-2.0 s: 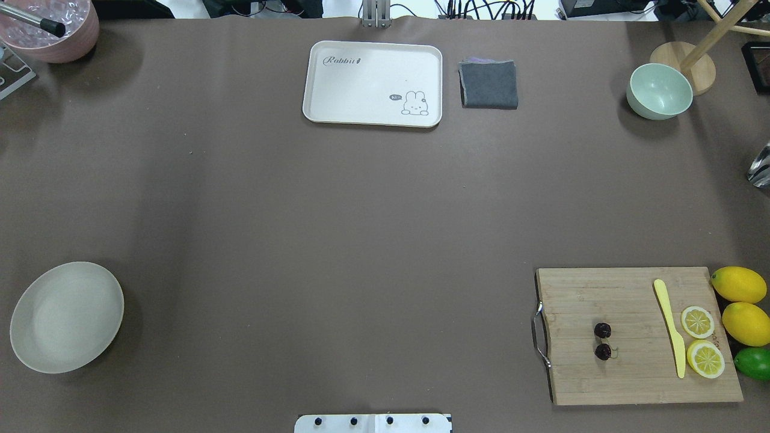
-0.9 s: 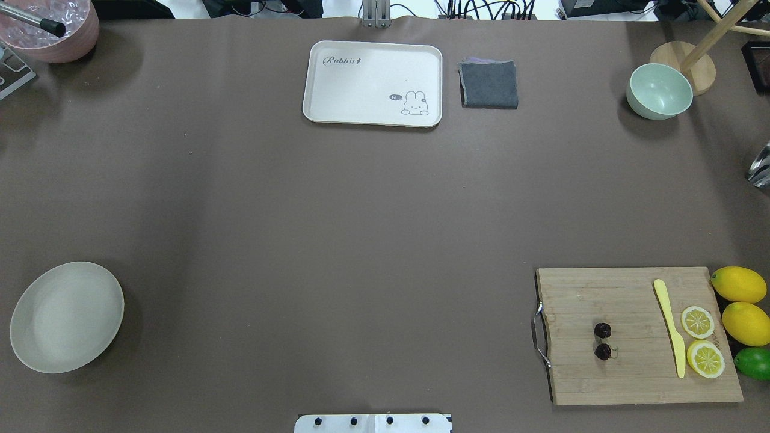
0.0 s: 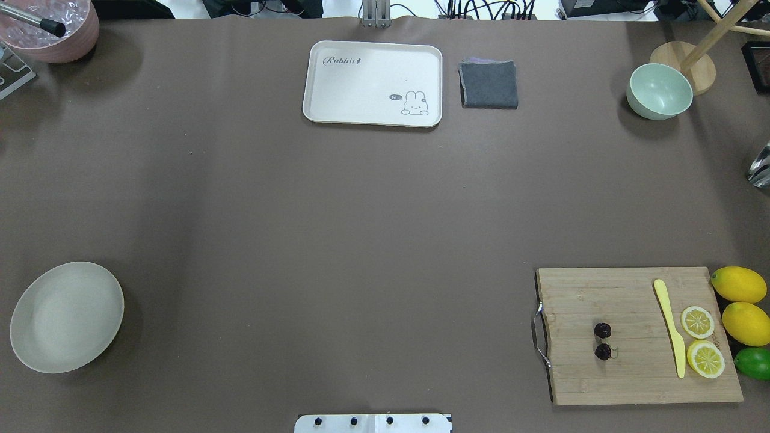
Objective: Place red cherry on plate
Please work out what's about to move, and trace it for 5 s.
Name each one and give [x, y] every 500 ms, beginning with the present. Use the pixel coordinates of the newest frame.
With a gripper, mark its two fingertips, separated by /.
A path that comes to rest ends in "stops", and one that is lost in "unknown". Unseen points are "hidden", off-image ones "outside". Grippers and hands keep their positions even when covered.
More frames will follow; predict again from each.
robot's left gripper: outside outside outside outside outside outside outside outside/[31, 231] [25, 271]/[51, 278] [25, 282]/[46, 289] [32, 286]/[46, 290]

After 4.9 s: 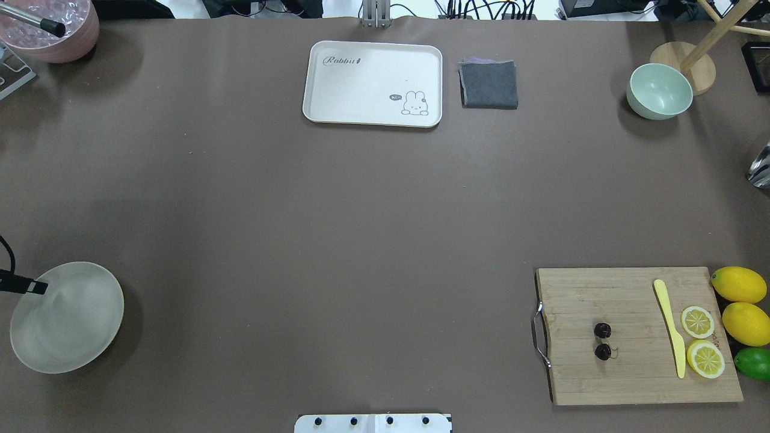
round cream plate: [67, 318] [75, 310] [87, 300] [125, 235] [206, 202] [314, 210] [373, 228] [379, 237] stops
robot's left gripper: [29, 284]/[45, 290] [38, 289]/[48, 292] [51, 286]/[53, 287] [72, 227]/[74, 227] [169, 174]/[171, 173] [283, 200]/[285, 200] [331, 238]/[333, 238] [332, 242]/[335, 241] [305, 228]/[340, 219] [258, 169]/[298, 167] [225, 135]/[267, 135]
robot's right gripper: outside outside outside outside outside outside outside outside outside [678, 176]/[727, 187] [606, 247]/[656, 259]

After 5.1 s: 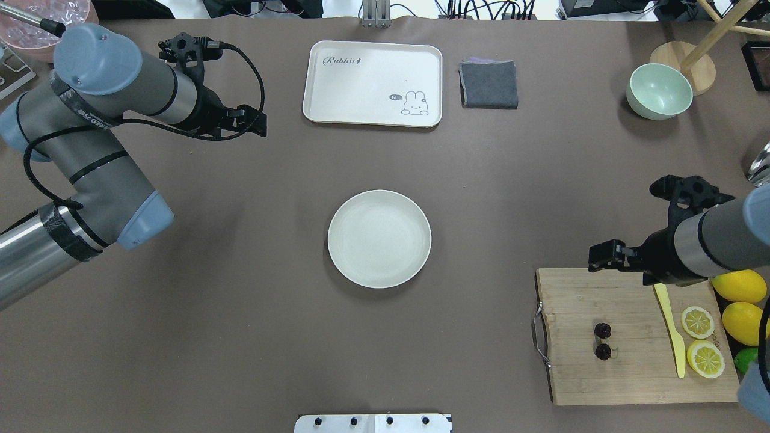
pair of dark red cherries: [603, 342] [603, 342] [603, 342] [601, 341] [599, 341] [600, 334] [571, 305] [484, 266] [416, 240] [391, 242] [384, 245]
robot's left gripper: [223, 132]/[265, 132] [221, 131]/[263, 130] [220, 130]/[262, 130] [220, 131]/[262, 131] [221, 132]/[264, 132] [222, 132]/[264, 132] [222, 133]/[264, 133] [208, 143]/[250, 145] [190, 140]/[232, 144] [180, 140]/[222, 145] [176, 140]/[217, 145]
robot's right gripper: [593, 267]/[643, 278] [579, 320]/[629, 327] [578, 346]/[622, 350] [582, 347]/[620, 350] [594, 346]/[611, 348] [604, 341]/[606, 341] [584, 312]/[586, 313] [488, 270]/[489, 270] [416, 242]/[417, 242] [388, 246]/[391, 246] [368, 234]/[398, 239]

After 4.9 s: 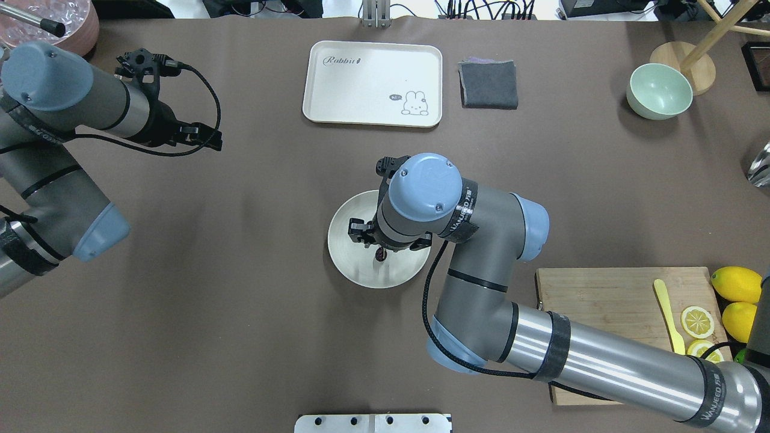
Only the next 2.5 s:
robot's left gripper: [178, 141]/[219, 146] [136, 125]/[178, 132] outside/[34, 102] outside outside outside
robot's right gripper: [372, 243]/[394, 246] [401, 195]/[447, 202] [565, 152]/[612, 153] [763, 157]/outside outside outside

